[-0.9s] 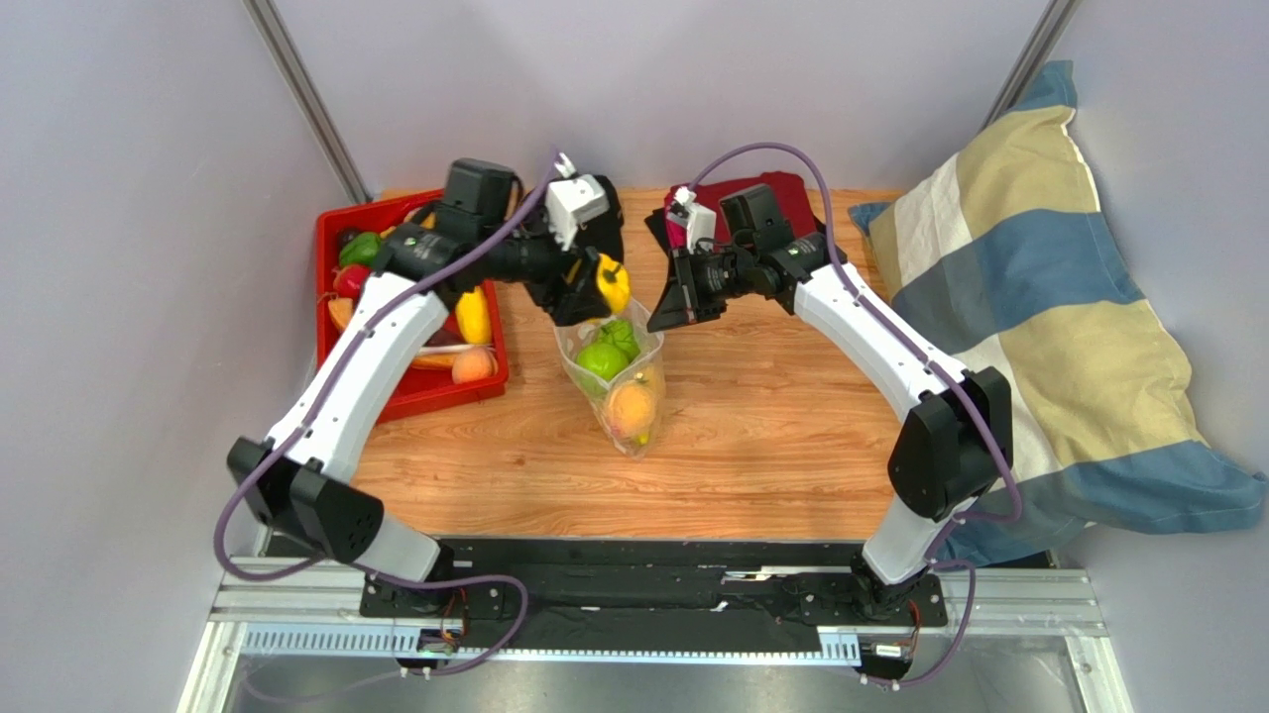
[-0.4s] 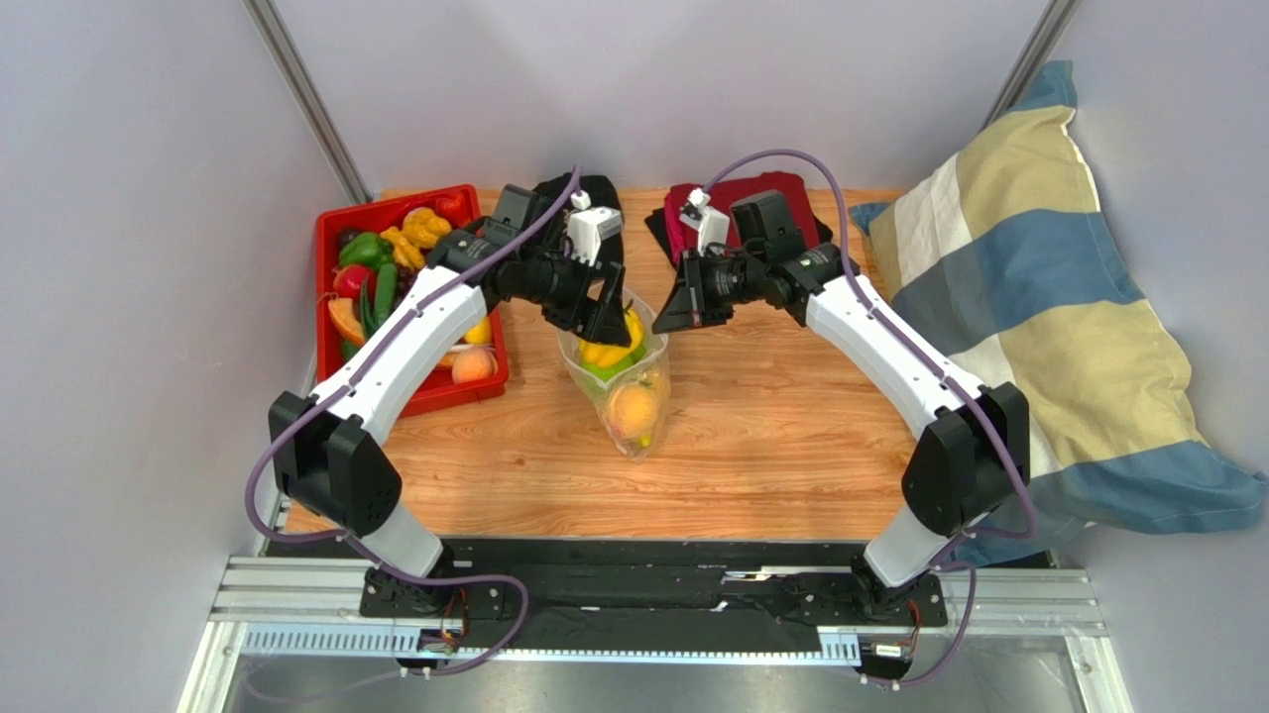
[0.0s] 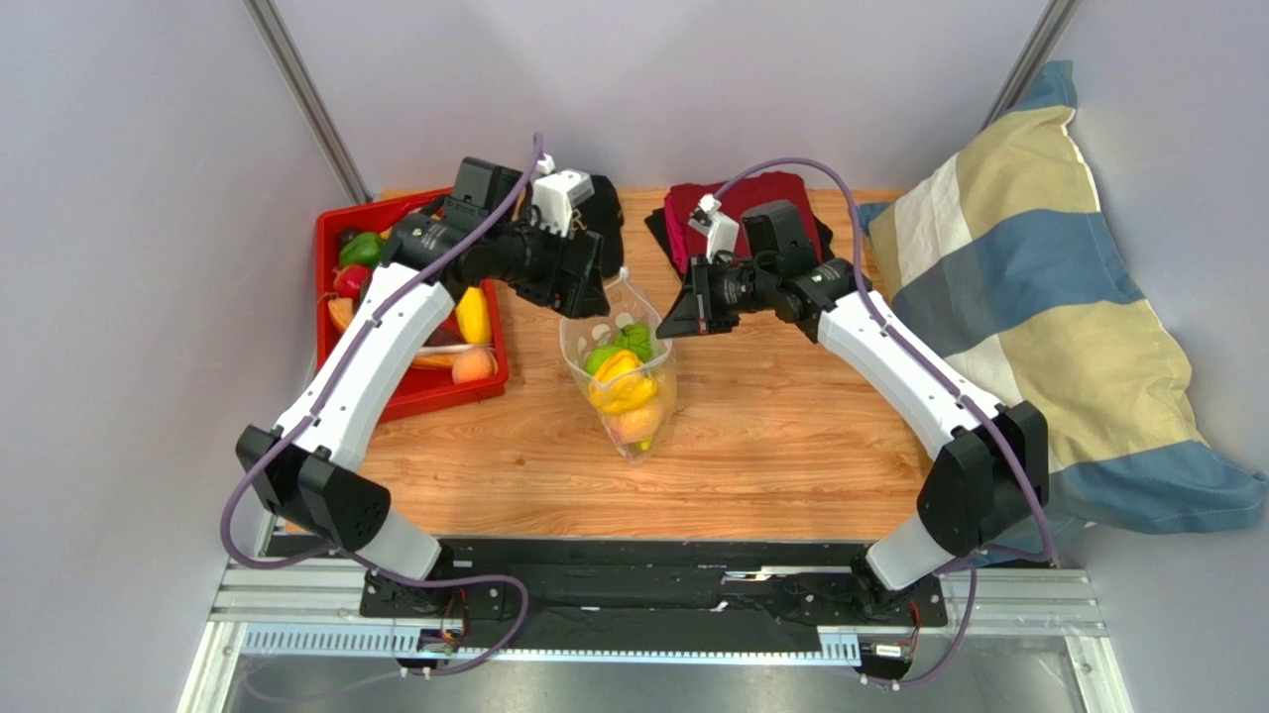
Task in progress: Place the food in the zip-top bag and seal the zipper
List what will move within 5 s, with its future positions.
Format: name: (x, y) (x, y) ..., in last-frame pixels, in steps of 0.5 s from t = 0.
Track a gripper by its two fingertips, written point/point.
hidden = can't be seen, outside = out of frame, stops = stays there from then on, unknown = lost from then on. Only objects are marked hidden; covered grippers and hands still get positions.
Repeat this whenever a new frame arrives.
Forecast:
yellow bell pepper: (621, 380) (622, 382) (621, 386) (619, 383) (607, 387) (593, 399) (596, 398) (598, 397) (598, 397) (592, 404) (585, 412)
clear zip-top bag: (623, 370) (624, 372) (632, 380) (634, 387) (633, 392) (634, 412) (640, 424) (639, 433) (638, 437) (638, 430) (631, 428)
large orange fruit: (634, 416) (634, 418) (633, 423) (632, 424) (625, 427) (609, 440) (605, 444) (601, 444) stops
small orange fruit: (656, 396) (658, 398) (667, 404) (668, 402) (667, 411) (656, 446) (644, 469) (634, 473) (629, 475) (637, 473) (642, 473)
smooth green fruit: (607, 362) (609, 364) (623, 366) (625, 363) (632, 373) (641, 401) (650, 418) stops
bumpy green fruit: (634, 345) (640, 346) (666, 365) (666, 361) (672, 369) (688, 413) (688, 451) (682, 462) (678, 467) (682, 457) (686, 452)
yellow banana: (644, 438) (644, 440) (644, 443) (644, 442) (646, 445) (646, 462) (638, 479) (629, 484) (625, 487) (633, 483) (634, 477)
robot's left gripper: (568, 292)/(609, 309) (589, 302)/(613, 308) (629, 307)/(650, 307) (648, 319)/(667, 318) (645, 326)/(645, 326) (642, 364)/(642, 364) (643, 389)/(643, 389) (644, 383)/(644, 383) (645, 380)/(645, 381) (660, 357)/(659, 394) (682, 368)/(681, 386)
robot's right gripper: (659, 332)/(659, 332) (660, 337)/(660, 337) (646, 348)/(646, 348) (642, 341)/(642, 341) (657, 339)/(680, 330) (693, 370)/(713, 340) (679, 380)/(687, 358) (672, 387)/(674, 377) stops

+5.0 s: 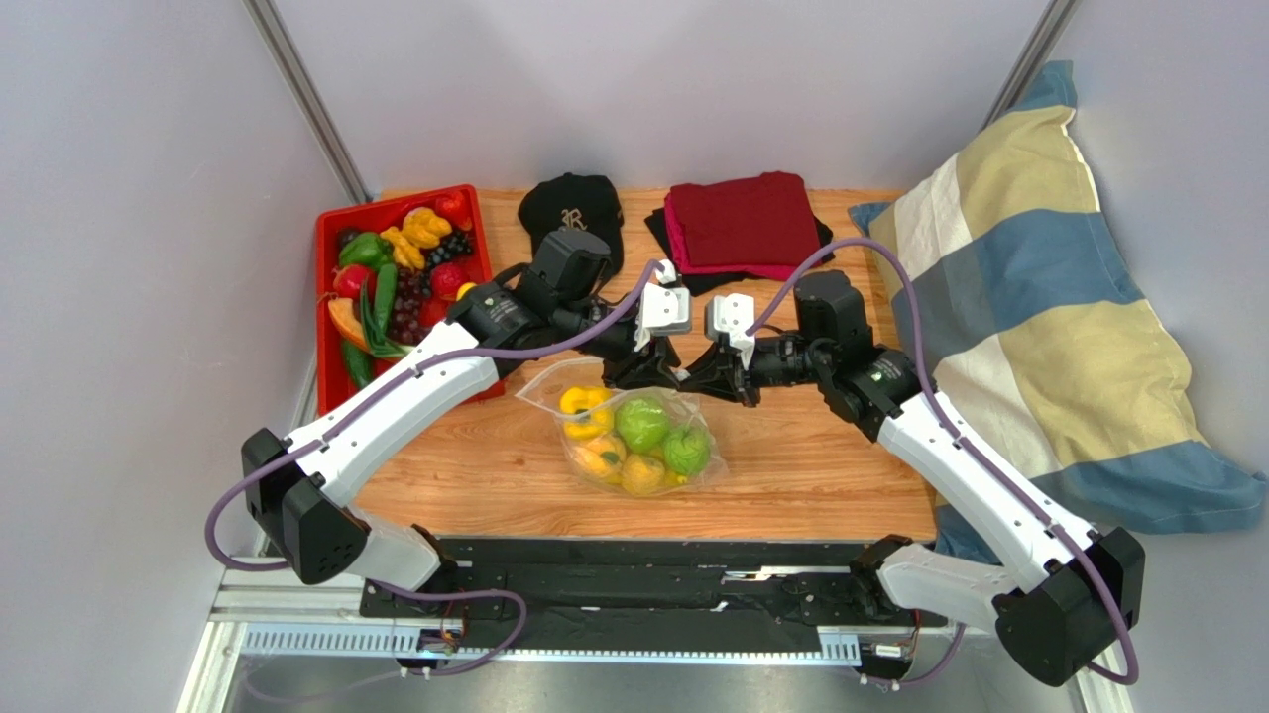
yellow bell pepper: (585, 412) (589, 408) (591, 402) (591, 400) (597, 396) (597, 399) (612, 391) (618, 401) (624, 394) (635, 355) (625, 345)
clear zip-top bag: (631, 428) (632, 428) (634, 428) (634, 428) (638, 430) (640, 425) (652, 408) (658, 415) (660, 421) (667, 388) (660, 374)
large orange fruit: (599, 454) (601, 452) (603, 450) (603, 448) (605, 446) (603, 444) (615, 426) (619, 433) (614, 441) (628, 401) (623, 380)
small orange fruit: (642, 473) (640, 473) (640, 473) (640, 471) (637, 473) (641, 467) (654, 440) (660, 445) (657, 464) (668, 426) (670, 394)
smooth green fruit: (640, 422) (644, 422) (646, 420) (646, 420) (650, 422) (647, 417) (661, 400) (668, 406) (667, 419) (674, 389) (670, 366)
bumpy green fruit: (686, 452) (686, 454) (686, 454) (684, 454) (684, 457) (687, 446) (700, 420) (707, 422) (706, 447) (715, 414) (710, 388)
yellow banana: (634, 477) (634, 477) (636, 477) (637, 477) (635, 479) (639, 473) (655, 445) (662, 447) (649, 477) (655, 452) (658, 426)
robot's left gripper: (681, 368)/(681, 386) (686, 373)/(685, 382) (684, 385)/(684, 385) (683, 383)/(683, 383) (664, 380)/(664, 380) (615, 366)/(615, 366) (564, 360)/(564, 360) (547, 368)/(547, 368) (558, 378)/(558, 378) (584, 315)/(584, 315) (549, 268)/(582, 298)
robot's right gripper: (675, 385)/(675, 384) (675, 388)/(675, 386) (675, 395)/(676, 384) (676, 391)/(677, 390) (682, 394)/(682, 394) (701, 382)/(701, 382) (731, 375)/(731, 375) (743, 379)/(743, 379) (750, 389)/(750, 389) (746, 326)/(746, 325) (743, 319)/(784, 298)

